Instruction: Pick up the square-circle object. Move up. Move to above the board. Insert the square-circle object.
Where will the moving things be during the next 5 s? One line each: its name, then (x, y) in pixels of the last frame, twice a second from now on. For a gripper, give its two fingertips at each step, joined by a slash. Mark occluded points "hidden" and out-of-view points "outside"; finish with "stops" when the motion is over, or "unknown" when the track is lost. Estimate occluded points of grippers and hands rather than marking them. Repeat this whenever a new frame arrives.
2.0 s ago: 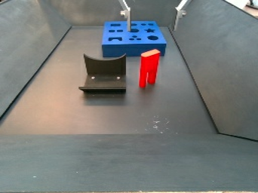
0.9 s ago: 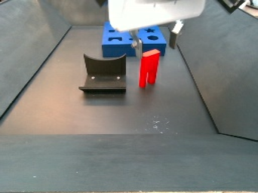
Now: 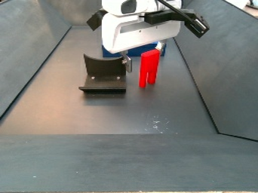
red two-pronged square-circle peg: (149, 68) (149, 68) (149, 68) (148, 68) (149, 63) (150, 51) (148, 33) (149, 7) hidden hidden hidden
gripper: (131, 70)/(154, 62) (135, 73)/(159, 64) (142, 70)/(153, 66) (142, 71)/(153, 67) (143, 69)/(153, 65) (143, 53)/(154, 49) (140, 34)/(154, 32) (141, 5)/(158, 5) outside outside outside

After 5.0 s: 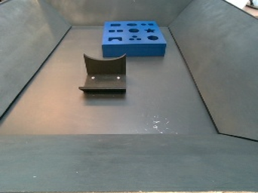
red two-pronged square-circle peg: hidden hidden hidden hidden (136, 0) (138, 3) (139, 6) (144, 9) (146, 10) (147, 10) (149, 10)
gripper: outside outside outside outside outside outside (135, 6)/(143, 7) (139, 8)/(147, 9) (141, 9)/(150, 9) (142, 9)/(150, 9) (144, 9)/(152, 10)

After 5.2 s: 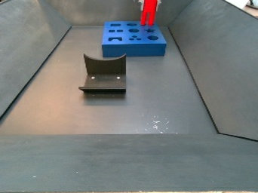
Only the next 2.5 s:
red two-pronged square-circle peg: (149, 10) (150, 11) (151, 13) (150, 19) (150, 24) (150, 25)
gripper: (145, 10)/(153, 10) (145, 10)/(154, 10) (146, 10)/(154, 10) (145, 18)/(153, 18) (145, 23)/(153, 23) (145, 24)/(153, 24)

